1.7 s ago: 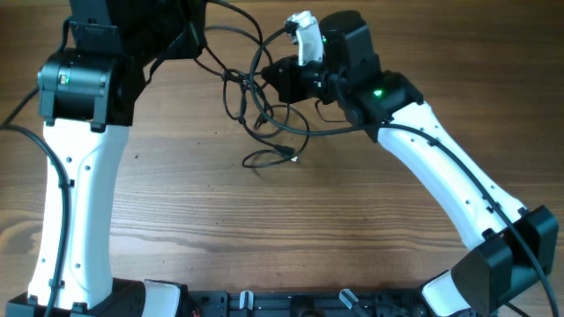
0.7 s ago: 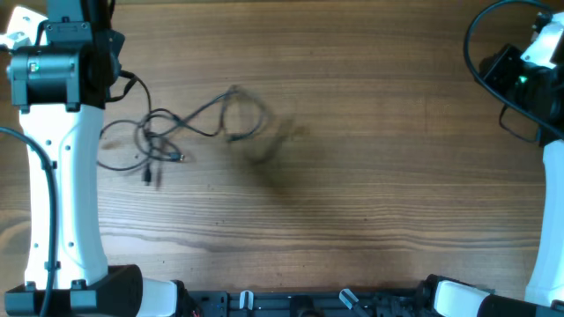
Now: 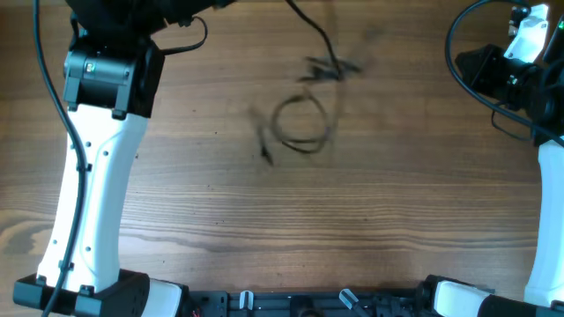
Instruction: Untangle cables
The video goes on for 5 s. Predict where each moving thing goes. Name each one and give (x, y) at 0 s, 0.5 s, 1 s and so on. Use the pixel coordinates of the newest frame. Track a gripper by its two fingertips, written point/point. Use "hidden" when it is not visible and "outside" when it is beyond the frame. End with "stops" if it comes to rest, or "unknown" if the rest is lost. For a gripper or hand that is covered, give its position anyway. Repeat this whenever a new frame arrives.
thick black cable: (317, 44) (308, 57) (305, 67) (311, 91) (308, 77) (309, 62) (294, 61) (281, 69) (279, 75) (282, 77) (392, 81)
black cable with silver plugs: (319, 84) (304, 109) (299, 120) (306, 125) (307, 125) (305, 122) (305, 122) (308, 122) stops
thin black looped cable: (295, 125) (283, 146) (279, 156) (284, 164) (287, 167) (288, 167) (287, 168) (281, 170) stops
robot's left gripper: outside outside outside (220, 39)/(221, 38) outside outside outside outside outside outside outside
robot's right gripper: (457, 58)/(457, 58) (369, 71)/(380, 65) (302, 71)/(311, 61) (356, 72)/(356, 72) (362, 88)/(362, 88) (342, 66)/(375, 50) (316, 60)/(336, 48) (345, 39)/(345, 39) outside outside (487, 41)/(492, 42)

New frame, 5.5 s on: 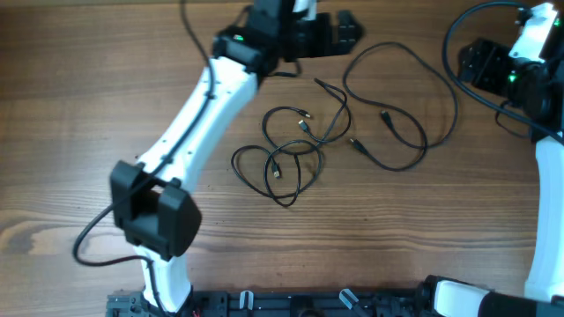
thick black cable: (404, 107) (404, 107) (404, 107) (404, 107) (404, 107) (400, 116) (439, 100) (514, 90) (518, 90) (523, 92) (523, 90)
black cable with silver plugs: (310, 122) (310, 122) (310, 122) (310, 124) (310, 124) (310, 124) (321, 116) (337, 109) stops
robot's left gripper: (320, 37)/(360, 32) (195, 50)/(240, 35) (188, 54)/(232, 38) stops
robot's right gripper: (457, 53)/(496, 65) (370, 52)/(386, 54) (336, 76)/(350, 77) (348, 95)/(363, 91) (353, 103)/(367, 97) (360, 101)/(360, 101) outside outside outside (522, 37)/(560, 60) (426, 34)/(458, 45)

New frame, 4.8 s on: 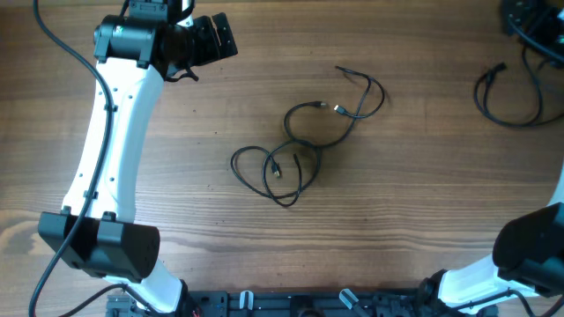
black cable with silver plugs: (337, 109) (337, 109) (337, 109) (337, 107) (344, 106) (394, 123) (454, 145) (515, 167) (527, 172) stops
robot's left gripper: (188, 56)/(232, 41) (188, 56)/(232, 41) (188, 53)/(232, 38) (188, 53)/(232, 38) (188, 54)/(232, 38) (188, 54)/(232, 38) (188, 54)/(232, 38) (188, 56)/(232, 41) (188, 56)/(232, 41) (191, 51)/(234, 31) (160, 55)/(199, 29)
robot's right gripper: (492, 7)/(527, 26) (368, 82)/(394, 88) (348, 110)/(358, 113) (348, 117)/(359, 119) (358, 115)/(358, 115) (527, 45)/(527, 45) outside outside outside (417, 56)/(441, 66) (306, 131)/(330, 130)

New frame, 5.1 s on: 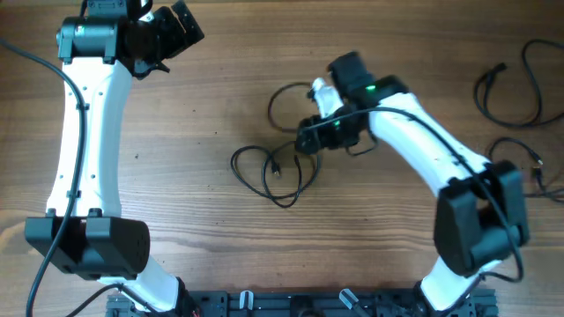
thin black looped cable: (277, 172) (277, 172) (361, 110) (445, 48) (496, 19) (497, 40) (497, 40) hidden (497, 40) stops
robot's right gripper: (298, 147)/(323, 143) (294, 160)/(316, 140) (304, 139)/(305, 139) outside (508, 9)/(523, 34) outside (407, 45)/(454, 58) (381, 51)/(431, 48) (421, 120)/(474, 116) (408, 159)/(453, 158) (406, 161)/(450, 161)

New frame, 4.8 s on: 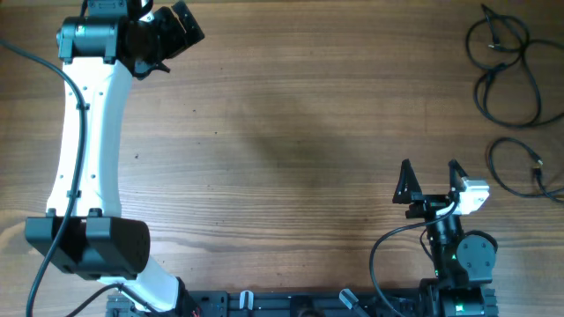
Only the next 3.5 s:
robot's left gripper: (160, 56)/(199, 29) (160, 56)/(199, 29) (161, 43)/(206, 24) (158, 62)/(209, 59) (156, 139)/(204, 143) (153, 159)/(199, 161) (162, 168)/(205, 170) (162, 168)/(205, 170)

